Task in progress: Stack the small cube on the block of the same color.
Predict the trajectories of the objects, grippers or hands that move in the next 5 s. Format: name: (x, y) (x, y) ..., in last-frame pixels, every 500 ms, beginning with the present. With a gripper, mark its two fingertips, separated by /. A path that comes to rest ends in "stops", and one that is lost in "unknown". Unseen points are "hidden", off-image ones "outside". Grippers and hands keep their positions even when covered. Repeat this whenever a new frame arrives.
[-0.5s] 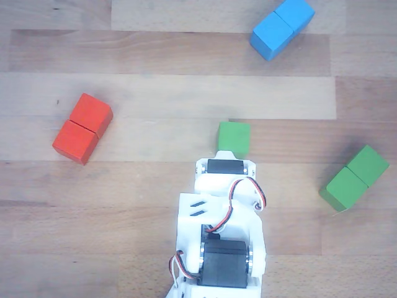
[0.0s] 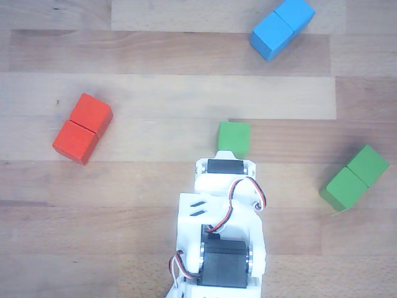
white robot gripper: (225, 151)/(225, 157) (225, 151)/(225, 157) (225, 151)/(225, 157) (226, 151)/(226, 157) (227, 143)/(227, 150) (228, 133)/(229, 144) (230, 133)/(231, 149) (230, 119)/(232, 156) (239, 111)/(236, 157) (239, 116)/(235, 156) (236, 125)/(234, 153)

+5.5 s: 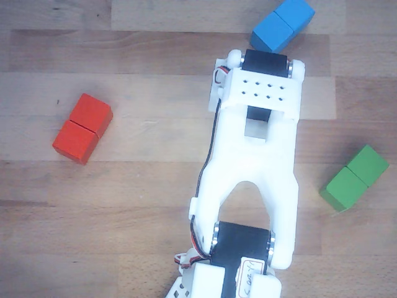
white robot gripper: (239, 120)/(236, 148) (282, 107)/(276, 136) (326, 129)/(317, 157) (369, 151)/(357, 178) (375, 152)/(363, 178) (372, 150)/(360, 177) (374, 145)/(358, 177) (376, 138)/(357, 179) (352, 111)/(334, 154) (286, 85)/(281, 123) (219, 87)/(221, 111)

